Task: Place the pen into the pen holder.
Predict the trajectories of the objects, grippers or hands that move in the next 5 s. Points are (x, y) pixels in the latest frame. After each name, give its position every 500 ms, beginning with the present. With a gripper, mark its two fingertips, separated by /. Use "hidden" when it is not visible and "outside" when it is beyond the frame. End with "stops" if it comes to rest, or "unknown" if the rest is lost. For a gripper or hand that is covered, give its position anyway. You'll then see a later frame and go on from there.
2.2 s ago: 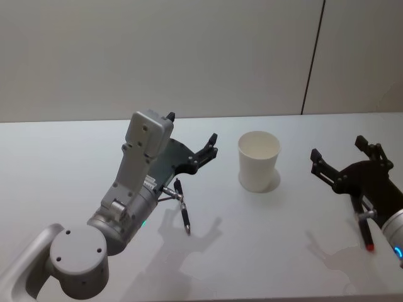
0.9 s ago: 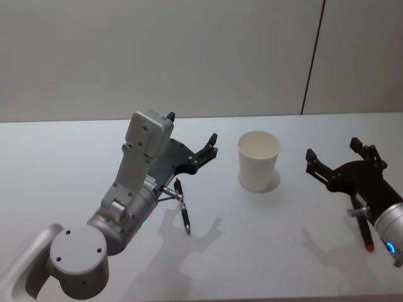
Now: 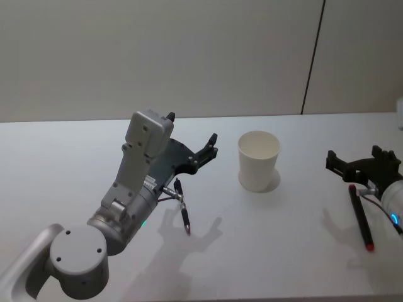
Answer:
black marker with red ends: (361, 218) (361, 218) (361, 218) (361, 218) (361, 218) (361, 218) (361, 218) (358, 214) (355, 195) (349, 170) (332, 142)
robot's right gripper: (330, 156)/(372, 150) (337, 166)/(377, 162) (338, 179)/(377, 176) (339, 186)/(378, 184) (338, 187)/(376, 186) (341, 190)/(371, 190) (347, 193)/(360, 193) (348, 190)/(354, 190) (345, 167)/(352, 167) (340, 138)/(347, 138) (325, 109)/(332, 109)

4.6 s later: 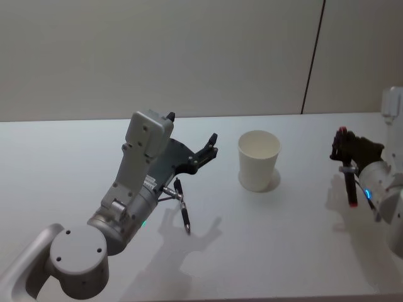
black marker with red ends: (348, 167) (330, 138) (304, 114) (282, 104) (271, 108) (267, 114) (261, 124) (253, 145) (256, 146) stops
robot's right gripper: (339, 135)/(346, 135) (322, 104)/(329, 103) (294, 76)/(302, 75) (270, 69)/(278, 67) (260, 77)/(267, 75) (257, 82)/(264, 80) (254, 91)/(261, 89) (247, 98)/(267, 92) (242, 101)/(279, 90) (248, 102)/(285, 92) (267, 104)/(305, 94)

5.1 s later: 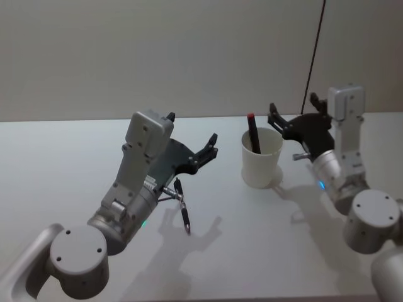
robot's left gripper: (171, 117)/(211, 137) (171, 117)/(211, 137) (171, 117)/(211, 137) (171, 117)/(211, 137) (171, 117)/(211, 137) (171, 117)/(211, 137) (171, 117)/(211, 137) (168, 125)/(207, 144) (159, 146)/(198, 159) (157, 171)/(195, 180) (166, 186)/(202, 194)
robot's right gripper: (272, 106)/(311, 96) (298, 122)/(337, 112) (322, 139)/(361, 130) (338, 152)/(378, 142) (344, 155)/(384, 145) stops

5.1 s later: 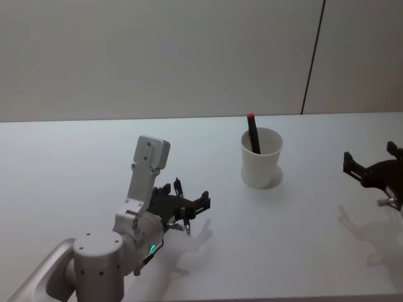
black and silver pen: (183, 206) (183, 206) (183, 206) (183, 206) (182, 205) (182, 204) (180, 200) (180, 181) (196, 164) (216, 147) (239, 143)
robot's left gripper: (168, 188)/(204, 196) (169, 200)/(204, 207) (163, 204)/(198, 212) (160, 205)/(194, 212) (169, 207)/(187, 211) (175, 210)/(180, 212) (172, 208)/(178, 209) (172, 191)/(177, 192) (181, 167)/(187, 170) (200, 153)/(206, 156) (223, 154)/(228, 158)

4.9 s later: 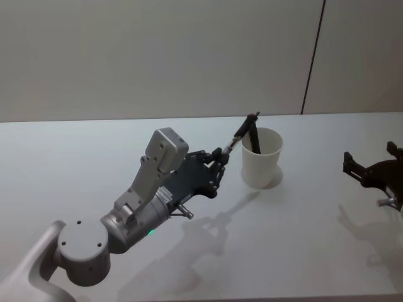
black and silver pen: (234, 142) (260, 148) (278, 153) (283, 155) stops
robot's left gripper: (220, 153)/(224, 157) (243, 159)/(248, 164) (258, 164)/(262, 169) (263, 166)/(267, 171) stops
robot's right gripper: (346, 157)/(386, 146) (346, 157)/(386, 146) (346, 157)/(386, 146) (345, 156)/(385, 146) (342, 158)/(380, 148) (336, 168)/(368, 159) (328, 172)/(353, 166) (317, 163)/(337, 161) (303, 152)/(320, 156) (292, 149)/(308, 157) (288, 147)/(300, 154)

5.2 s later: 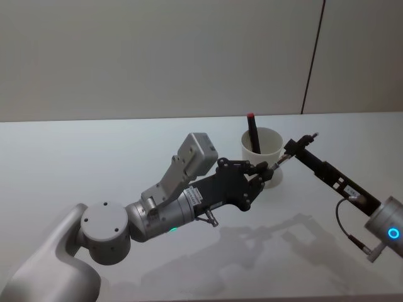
black and silver pen: (285, 157) (285, 157) (285, 157) (285, 153) (283, 146) (282, 140) (290, 116) (290, 108) (280, 112) (271, 126) (269, 156)
robot's left gripper: (264, 167)/(268, 172) (264, 167)/(268, 172) (264, 167)/(268, 172) (264, 164)/(271, 174) (259, 156)/(278, 182) (256, 152)/(280, 187) stops
robot's right gripper: (288, 145)/(299, 152) (290, 140)/(298, 146) (296, 138)/(299, 141) (298, 138)/(300, 139) (297, 136)/(299, 137) (295, 116)/(298, 116) (299, 91)/(303, 91) (297, 85)/(301, 85) (285, 88)/(289, 87) (273, 98)/(278, 97) (263, 100)/(278, 96)

